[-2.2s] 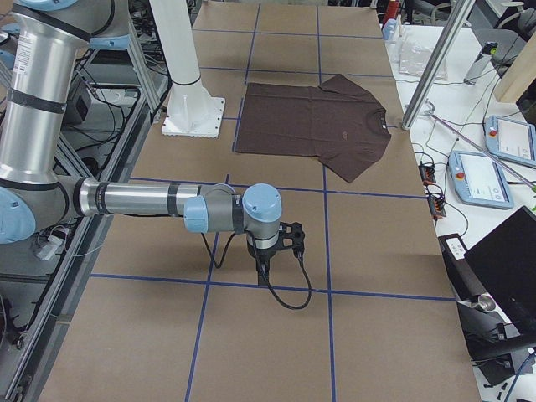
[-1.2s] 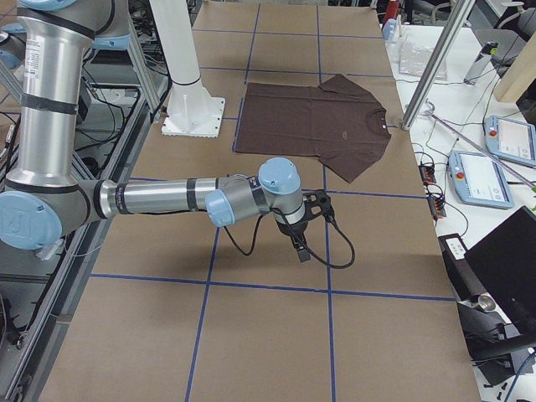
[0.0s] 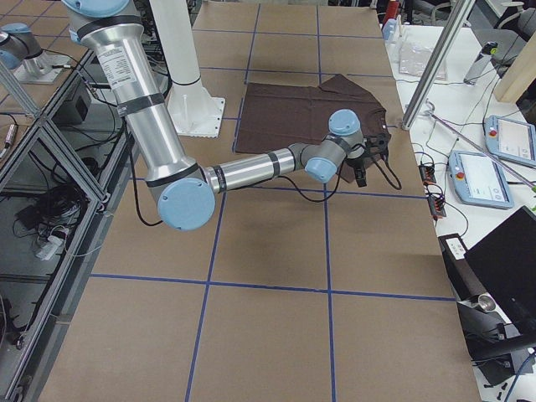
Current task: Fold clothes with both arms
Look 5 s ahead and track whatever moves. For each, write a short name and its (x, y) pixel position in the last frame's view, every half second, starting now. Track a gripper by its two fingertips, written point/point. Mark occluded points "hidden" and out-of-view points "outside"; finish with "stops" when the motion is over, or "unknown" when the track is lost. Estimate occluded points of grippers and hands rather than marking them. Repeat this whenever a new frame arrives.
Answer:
robot's left gripper: outside outside outside outside outside outside outside outside outside (332, 9)/(322, 16) (337, 41)/(333, 47)
robot's right gripper: (360, 164)/(363, 184) (354, 162)/(354, 177) (352, 169)/(352, 181) (350, 172)/(350, 184) (350, 173)/(350, 184) (353, 172)/(353, 172) (354, 147)/(354, 148) (349, 135)/(349, 135) (353, 126)/(351, 135) (362, 126)/(363, 142) (368, 150)/(374, 170)

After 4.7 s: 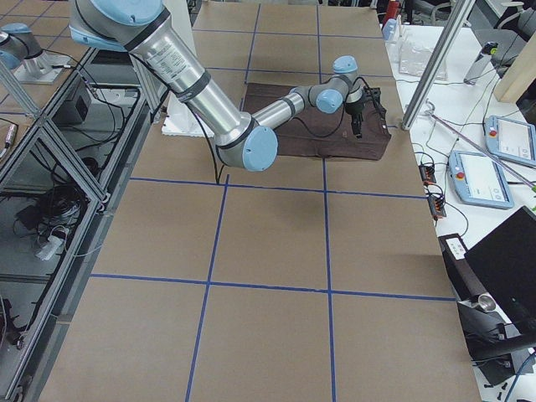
robot's left gripper: (335, 20)/(327, 27) (338, 50)/(336, 55) (341, 68)/(341, 72) (341, 74)/(340, 78) (339, 75)/(339, 79) (339, 78)/(339, 78) (342, 80)/(342, 80) (339, 92)/(339, 92) (336, 94)/(336, 96) (333, 83)/(332, 92) (320, 74)/(318, 82)
robot's right gripper: (366, 133)/(368, 150) (366, 161)/(373, 182) (362, 175)/(370, 198) (361, 178)/(369, 200) (360, 179)/(368, 202) (359, 180)/(367, 203) (359, 181)/(366, 204) (358, 181)/(366, 204) (359, 180)/(366, 203) (351, 157)/(355, 179) (312, 133)/(309, 152)

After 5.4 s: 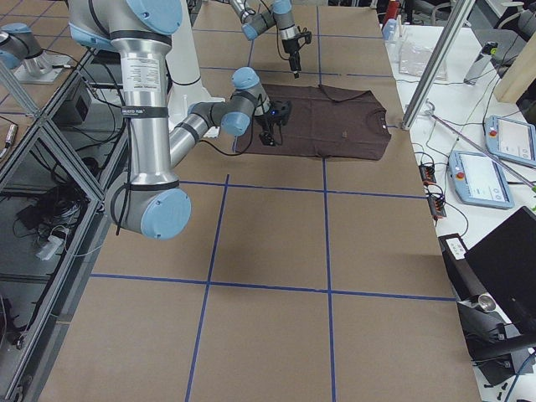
robot's left gripper: (300, 73)/(297, 79) (268, 73)/(268, 79) (254, 81)/(254, 85) (253, 82)/(253, 87) stops
robot's right gripper: (280, 126)/(275, 145) (252, 129)/(245, 144) (249, 130)/(242, 145) (249, 129)/(242, 145) (249, 129)/(242, 145) (249, 129)/(242, 145) (249, 129)/(242, 145) (248, 130)/(241, 145) (246, 132)/(240, 142) (242, 137)/(237, 145) (240, 144)/(235, 151)

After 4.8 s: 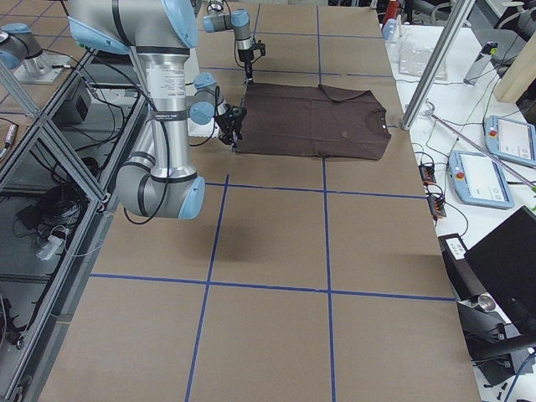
dark brown T-shirt: (312, 121) (312, 121) (310, 120) (305, 117) (300, 113) (300, 114) (300, 116) (300, 117) (302, 117) stops
robot's left gripper: (251, 86)/(251, 86) (251, 85)/(251, 86) (251, 85)/(251, 85) (250, 84)/(250, 84) (237, 54)/(237, 54) (235, 43)/(235, 43) (271, 53)/(271, 53) (299, 60)/(299, 60) (319, 73)/(319, 73) (324, 78)/(324, 78) (325, 78)/(325, 78)
robot's right gripper: (240, 141)/(235, 149) (240, 147)/(235, 154) (240, 150)/(238, 152) (241, 147)/(241, 147) (229, 122)/(229, 123) (229, 113)/(229, 113) (269, 115)/(269, 116) (303, 125)/(302, 125) (319, 138)/(319, 138) (321, 142)/(321, 142) (327, 142)/(326, 143)

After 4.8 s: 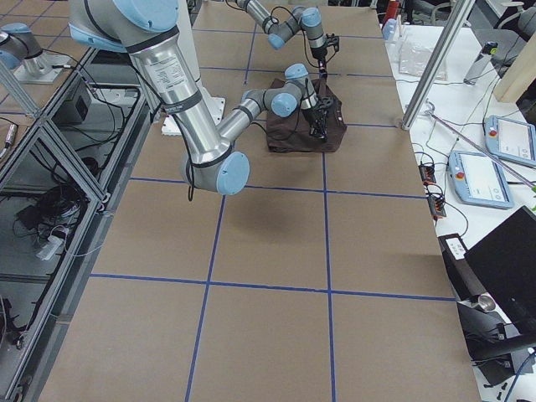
dark brown T-shirt: (306, 117) (306, 117) (306, 117) (306, 117) (306, 117) (306, 117) (305, 117) (305, 116) (309, 112) (330, 104) (339, 101)
robot's left gripper: (325, 78)/(325, 78) (325, 77)/(325, 78) (322, 68)/(319, 75) (304, 65)/(301, 73) (285, 76)/(284, 80) (277, 82)/(276, 86) (274, 86)/(274, 87) (274, 85)/(274, 86) (303, 76)/(303, 76) (346, 74)/(346, 75) (362, 65)/(362, 66)
robot's right gripper: (325, 141)/(325, 141) (327, 144)/(327, 145) (330, 134)/(327, 144) (330, 129)/(327, 143) stops

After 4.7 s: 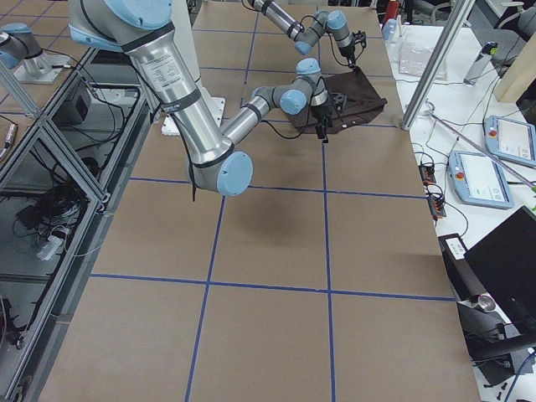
dark brown T-shirt: (338, 101) (339, 101) (341, 100) (342, 100) (342, 100) (342, 100) (342, 100) (335, 105) (318, 117) (301, 130) (300, 131)
robot's left gripper: (355, 71)/(355, 72) (362, 63)/(362, 66) (358, 58)/(355, 68) stops
robot's right gripper: (330, 128)/(326, 143) (326, 127)/(322, 141) (334, 117)/(329, 129) (338, 116)/(334, 126) (335, 118)/(331, 128) (333, 121)/(331, 128) (331, 123)/(331, 124) (316, 124)/(316, 125) (283, 140)/(283, 140) (271, 150)/(271, 150) (269, 139)/(268, 149)

